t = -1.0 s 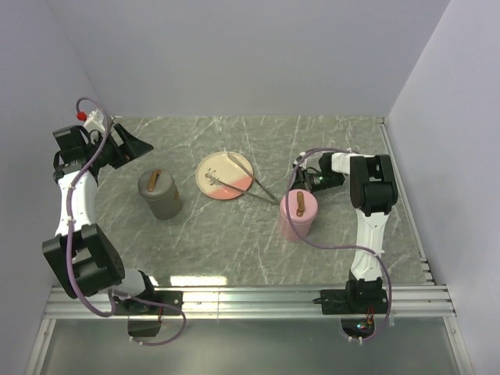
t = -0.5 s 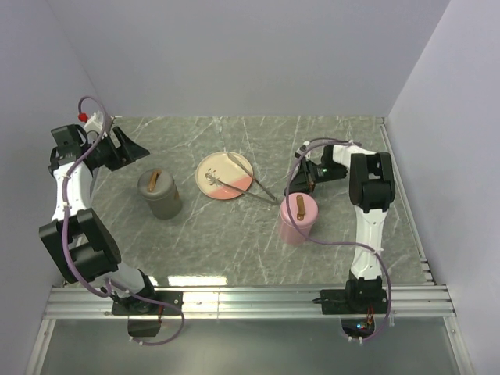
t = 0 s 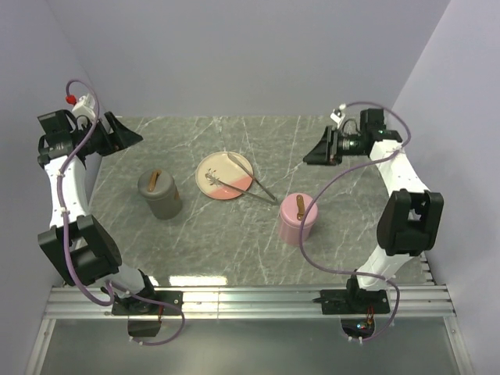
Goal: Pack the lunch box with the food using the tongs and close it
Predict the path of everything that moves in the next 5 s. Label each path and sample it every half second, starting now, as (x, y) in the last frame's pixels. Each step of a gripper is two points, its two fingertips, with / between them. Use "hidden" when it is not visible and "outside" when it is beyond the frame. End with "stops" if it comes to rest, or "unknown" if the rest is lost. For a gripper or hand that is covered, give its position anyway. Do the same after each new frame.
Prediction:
grey lidded container with brown handle: (160, 195) (160, 195) (166, 197) (188, 210) (198, 219) (198, 219) (198, 219) (201, 219) (210, 219) (224, 222) (229, 219)
pink lidded container with brown handle: (298, 219) (298, 219) (298, 219) (298, 219) (298, 219) (298, 219) (298, 219) (294, 219) (284, 218) (271, 217) (269, 219)
robot's left gripper: (126, 143)/(141, 137) (129, 161)/(137, 151) (149, 189)/(153, 177) (180, 205)/(186, 195) (151, 179)/(161, 179) (161, 210)/(165, 224) (170, 213)/(173, 231) (182, 210)/(182, 228) (196, 211)/(195, 226) (209, 214)/(209, 229) (210, 208)/(211, 224)
robot's right gripper: (303, 161)/(306, 163) (309, 157)/(313, 160) (317, 158)/(324, 159) (318, 160)/(325, 162) (347, 161)/(354, 159) (344, 220)/(349, 212) (322, 235)/(324, 219) (312, 229)/(312, 216) (299, 226)/(300, 213) (286, 224)/(287, 211) (287, 227)/(288, 214)

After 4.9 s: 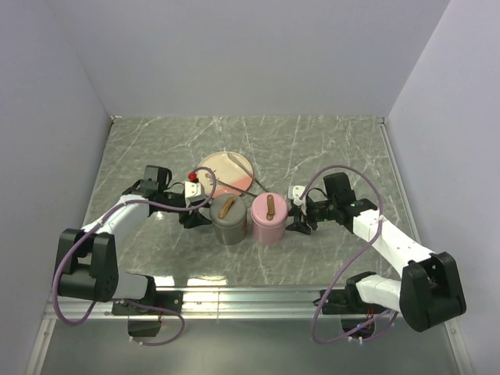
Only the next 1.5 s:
robot's left gripper: (211, 207)/(212, 222) (188, 206)/(193, 228) (150, 166)/(171, 170) (140, 183)/(164, 178)
robot's right gripper: (286, 228)/(287, 215) (309, 219)/(315, 202) (326, 179)/(347, 169) (337, 189)/(361, 190)

